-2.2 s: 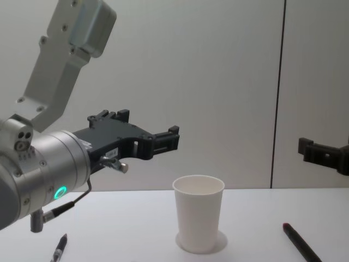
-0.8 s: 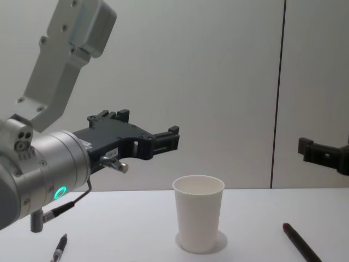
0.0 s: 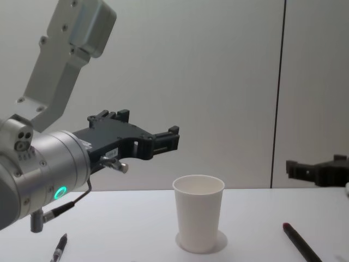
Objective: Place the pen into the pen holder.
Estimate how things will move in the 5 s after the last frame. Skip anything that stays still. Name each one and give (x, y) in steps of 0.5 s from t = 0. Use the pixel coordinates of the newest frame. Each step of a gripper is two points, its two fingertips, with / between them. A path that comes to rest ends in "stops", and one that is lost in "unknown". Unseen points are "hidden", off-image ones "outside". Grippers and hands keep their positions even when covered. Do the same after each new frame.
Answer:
black marker with red ends: (305, 249) (305, 249) (305, 249) (305, 249) (305, 249) (304, 249) (300, 244) (292, 213) (279, 175) (255, 141) (228, 128)
right gripper: (290, 166)/(339, 160) (285, 190)/(333, 186) (280, 214)/(327, 212) (281, 226)/(327, 224) (283, 238)/(328, 236) (287, 244)/(318, 242) (290, 240)/(304, 238) (283, 209)/(295, 206) (271, 170)/(283, 167) (247, 137)/(259, 133) (220, 123)/(232, 118)

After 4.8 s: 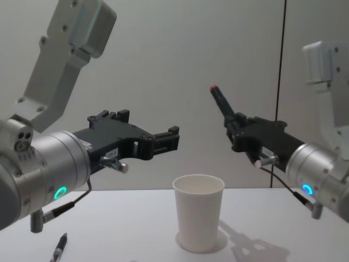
black marker with red ends: (236, 127) (216, 130) (199, 137) (190, 145) (189, 151) (189, 193) (206, 199) stops
right gripper: (228, 121)/(240, 117) (208, 125)/(219, 120) (191, 132)/(202, 127) (182, 140)/(193, 135) (182, 146)/(193, 141) (176, 152)/(200, 141) (172, 154)/(208, 136) (174, 133)/(211, 121) (176, 116)/(213, 109) (186, 96)/(225, 89) (211, 85)/(254, 80)

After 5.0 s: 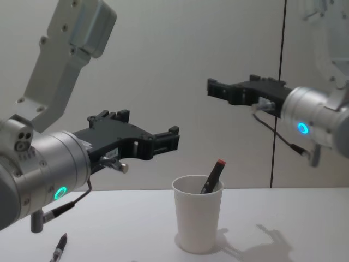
left gripper: (124, 114)/(174, 130) (124, 114)/(174, 130) (124, 114)/(174, 130) (118, 119)/(168, 135) (106, 130)/(156, 145) (79, 156)/(129, 166) (54, 187)/(104, 193) (38, 213)/(87, 218) (27, 238)/(76, 241) (22, 255)/(71, 258) (24, 261)/(68, 261)
right gripper: (211, 85)/(254, 80) (242, 97)/(288, 94) (273, 108)/(322, 107) (285, 114)/(334, 114) (291, 118)/(340, 118) stops

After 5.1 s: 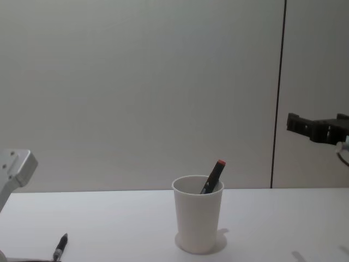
black and clear ballpoint pen: (55, 259) (56, 260) (56, 243) (58, 201) (75, 159) (103, 128) (133, 115) (159, 112) (176, 110) (180, 109) (184, 108)
left gripper: (25, 261)/(67, 261) (43, 261)/(56, 261) (48, 245)/(56, 246) (51, 202)/(60, 204) (66, 159)/(76, 162) (92, 129)/(103, 134) (119, 117)/(130, 123) (144, 115)/(154, 123) (160, 114)/(170, 124) (164, 114)/(173, 125) (167, 115)/(176, 126)
right gripper: (292, 119)/(342, 119) (292, 119)/(342, 119) (292, 119)/(342, 119) (292, 119)/(342, 119) (292, 119)/(342, 119) (292, 119)/(342, 119) (291, 119)/(341, 119) (289, 119)/(338, 119) (281, 117)/(328, 116) (265, 111)/(306, 111) (249, 106)/(285, 105)

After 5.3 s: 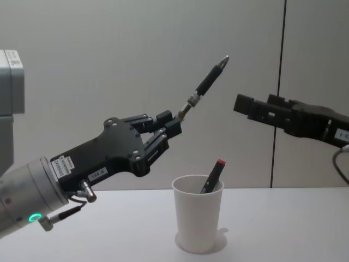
black and clear ballpoint pen: (187, 108) (187, 108) (187, 108) (187, 108) (187, 108) (187, 108) (187, 107) (190, 102) (192, 97) (195, 93) (200, 92)
left gripper: (168, 115)/(178, 126) (168, 115)/(178, 126) (168, 115)/(178, 126) (168, 115)/(178, 126) (168, 115)/(178, 126) (168, 115)/(178, 126) (168, 115)/(179, 127) (166, 113)/(183, 130) (163, 110)/(187, 133) (160, 108)/(191, 138) (159, 107)/(191, 139)
right gripper: (239, 103)/(272, 102) (231, 95)/(255, 95) (224, 87)/(243, 88) (209, 80)/(229, 83) (197, 77)/(217, 82) (191, 78)/(210, 83) (193, 77)/(207, 81) (195, 73)/(207, 77) (196, 70)/(207, 73) (198, 66)/(208, 70) (202, 65)/(212, 69)

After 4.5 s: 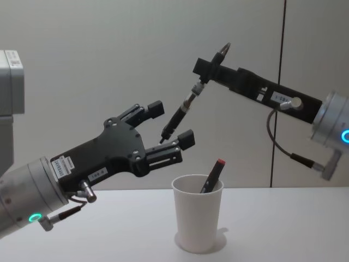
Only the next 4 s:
black and clear ballpoint pen: (195, 93) (200, 92) (211, 97) (225, 105) (227, 129) (219, 139) (215, 162) (211, 186) (209, 200)
right gripper: (198, 66)/(208, 70) (202, 65)/(212, 69) (212, 73)/(224, 75) (223, 85)/(234, 86) (225, 107)/(237, 108) (215, 117)/(226, 117) (206, 119)/(229, 117) (198, 122)/(232, 117) (193, 123)/(233, 117)

